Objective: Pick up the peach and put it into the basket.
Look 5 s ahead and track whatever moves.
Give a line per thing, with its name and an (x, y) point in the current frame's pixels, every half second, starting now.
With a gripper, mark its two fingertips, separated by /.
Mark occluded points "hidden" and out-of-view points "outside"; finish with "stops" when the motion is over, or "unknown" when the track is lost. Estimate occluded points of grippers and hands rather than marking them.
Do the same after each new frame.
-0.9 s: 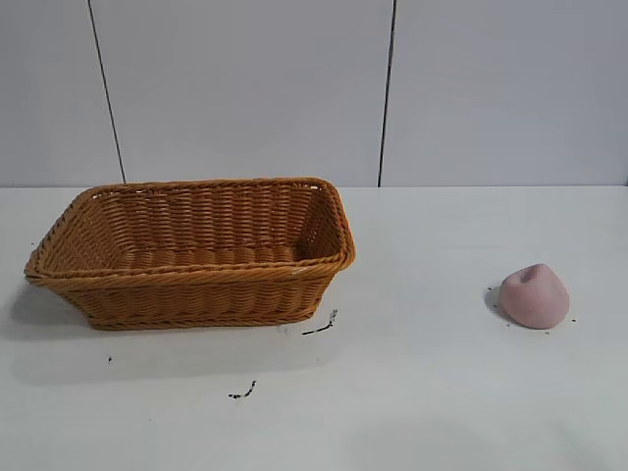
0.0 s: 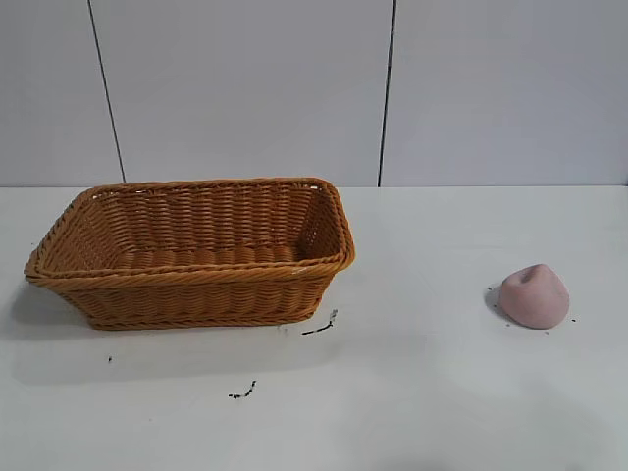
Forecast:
pink peach: (534, 296) (534, 296) (534, 296) (534, 296) (539, 291) (550, 181) (450, 90) (293, 144) (240, 217) (231, 251) (229, 257)
black robot gripper: outside outside (527, 239)/(620, 236) (496, 289)/(587, 283) (525, 291)/(562, 282) (544, 182)/(565, 172) (443, 91)/(463, 81) (288, 147)/(301, 136) (225, 222)/(256, 210) (211, 172)/(282, 154) (355, 109)/(434, 100)

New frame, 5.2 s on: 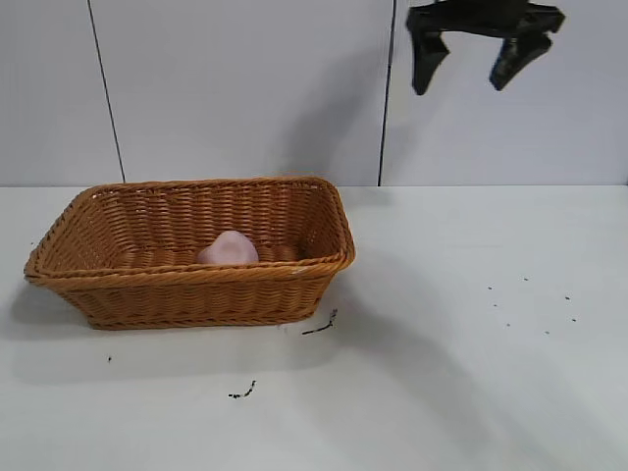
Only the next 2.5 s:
black robot gripper: (420, 94)/(498, 89) (492, 75)/(576, 77) outside outside outside outside

